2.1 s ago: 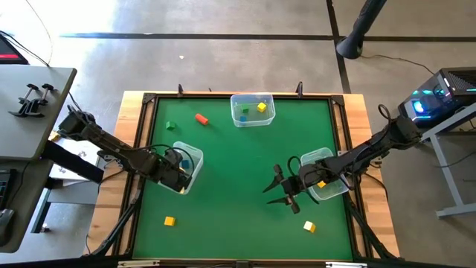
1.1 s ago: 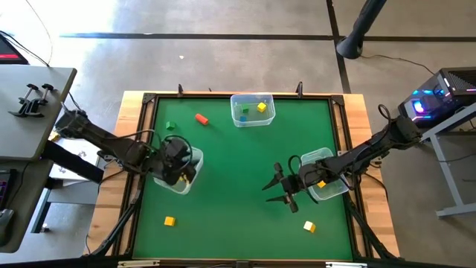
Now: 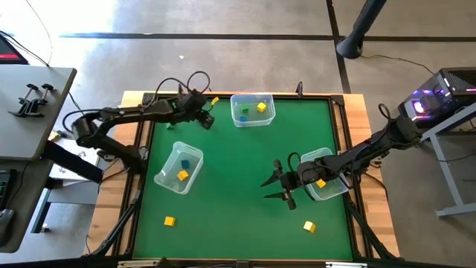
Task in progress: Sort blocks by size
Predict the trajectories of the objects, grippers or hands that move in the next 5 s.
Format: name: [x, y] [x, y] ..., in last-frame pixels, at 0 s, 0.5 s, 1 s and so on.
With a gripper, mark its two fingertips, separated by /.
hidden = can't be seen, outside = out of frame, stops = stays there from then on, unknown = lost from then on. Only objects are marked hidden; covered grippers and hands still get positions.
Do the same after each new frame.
red cylinder block: hidden [202, 119] hidden [200, 120] hidden [249, 136] [258, 168] [258, 178] [262, 173] [282, 171] [306, 172]
robot's left gripper: [200, 107]/[207, 113] [207, 106]/[208, 114] [204, 114]/[203, 123] [203, 119]/[203, 122] [214, 109]/[215, 112] [255, 138]/[254, 143] [263, 169]/[262, 174] [262, 174]/[261, 179] [260, 167]/[260, 178] [257, 164]/[258, 176] [257, 164]/[258, 176]
robot's right gripper: [264, 197]/[261, 187] [263, 195]/[260, 185] [263, 194]/[260, 185] [263, 194]/[260, 185] [261, 188]/[260, 178] [260, 188]/[259, 178] [254, 182]/[255, 172] [255, 186]/[255, 175] [258, 180]/[259, 173] [299, 176]/[302, 171] [311, 177]/[313, 173]

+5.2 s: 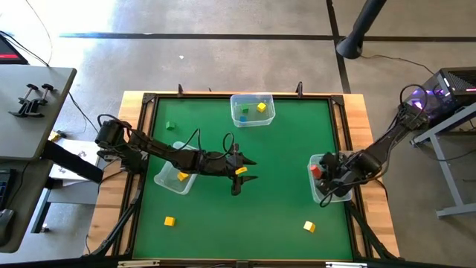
red cylinder block: [315, 172] [319, 183] [317, 190] stops
robot's right gripper: [317, 178]/[320, 174] [325, 191]/[329, 185] [310, 192]/[312, 183] [309, 238]/[307, 228] [316, 241]/[318, 232] [322, 240]/[325, 232] [321, 242]/[323, 234] [304, 237]/[305, 226] [310, 232]/[313, 222] [310, 232]/[315, 219] [304, 228]/[310, 216]

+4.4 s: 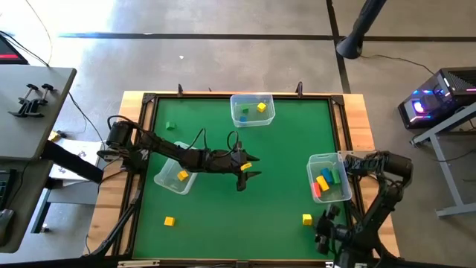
red cylinder block: [317, 190] [317, 190] [316, 190] [316, 189] [314, 184] [312, 179] stops
yellow cube: [307, 220] [306, 219] [305, 219] [304, 218] [302, 213] [291, 204] [271, 196] [256, 189] [254, 193] stops
robot's left gripper: [260, 160]/[261, 172] [259, 160]/[261, 172] [259, 161]/[261, 172] [259, 161]/[260, 172] [259, 161]/[260, 173] [262, 171]/[261, 183] [260, 199]/[255, 208] [259, 190]/[255, 198] stops
robot's right gripper: [310, 229]/[314, 217] [306, 229]/[311, 217] [301, 223]/[308, 213] [300, 220]/[307, 212] [301, 219]/[304, 214] [294, 206]/[297, 200] [268, 198]/[267, 191] [259, 195]/[256, 190] [257, 200]/[254, 195] stops

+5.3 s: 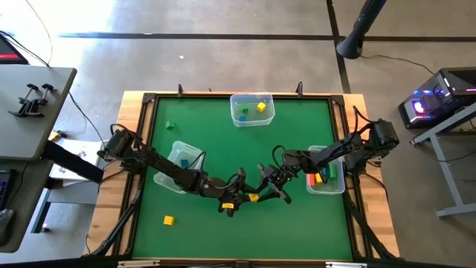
yellow cube: [254, 197] [254, 199] [254, 200] hidden hidden hidden hidden hidden hidden [173, 170] [173, 170]
robot's left gripper: [259, 194]/[257, 198] [258, 195]/[257, 198] [257, 198]/[256, 202] [237, 181]/[237, 185] [182, 159]/[184, 162] [175, 168]/[177, 171] [171, 164]/[176, 170] [188, 154]/[194, 161] [222, 195]/[224, 204] [203, 221]/[206, 228] [172, 222]/[177, 228]
robot's right gripper: [257, 200]/[254, 195] [257, 199]/[252, 192] [260, 198]/[258, 189] [261, 193]/[261, 183] [255, 185]/[257, 174] stops

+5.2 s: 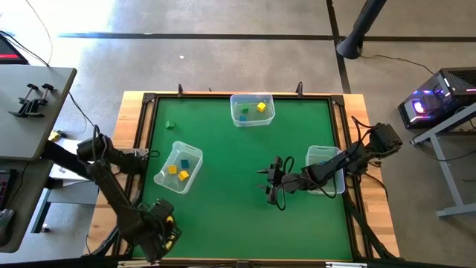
yellow cube: [169, 220] [169, 220] [169, 220] [169, 220] [169, 220] [169, 220] hidden hidden hidden [211, 205] [234, 190]
robot's left gripper: [165, 219]/[171, 224] [156, 215]/[165, 220] [152, 215]/[165, 222] [164, 215]/[177, 221] [161, 218]/[174, 223] [164, 215]/[177, 220] [165, 218]/[177, 221] [166, 220]/[176, 223] [174, 218]/[179, 220] [211, 205]/[214, 208] [238, 191]/[240, 194]
robot's right gripper: [254, 184]/[257, 173] [254, 184]/[257, 173] [254, 184]/[257, 173] [254, 184]/[257, 173] [254, 184]/[257, 173] [254, 184]/[257, 173] [254, 184]/[257, 173] [254, 184]/[257, 173] [254, 184]/[256, 173] [254, 191]/[254, 179] [253, 195]/[253, 183]

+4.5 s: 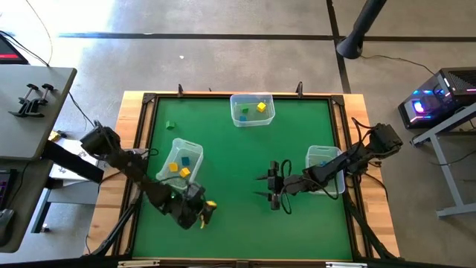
yellow cube: [211, 205] [234, 190] [244, 183] [245, 188] [247, 189] [252, 172] [253, 133] [252, 109] [254, 109] hidden hidden
robot's left gripper: [211, 205]/[214, 208] [238, 191]/[240, 194] [248, 184]/[248, 188] [250, 187]/[250, 192] [250, 187]/[250, 193] [249, 187]/[249, 196] [249, 185]/[249, 194] stops
robot's right gripper: [254, 191]/[254, 179] [253, 195]/[253, 183] [249, 195]/[248, 183] [244, 194]/[243, 183] [244, 194]/[244, 187] [253, 178]/[253, 171] [250, 132]/[251, 126] [250, 113]/[253, 109] [257, 116]/[260, 112] [257, 118]/[260, 113] [253, 116]/[258, 110]

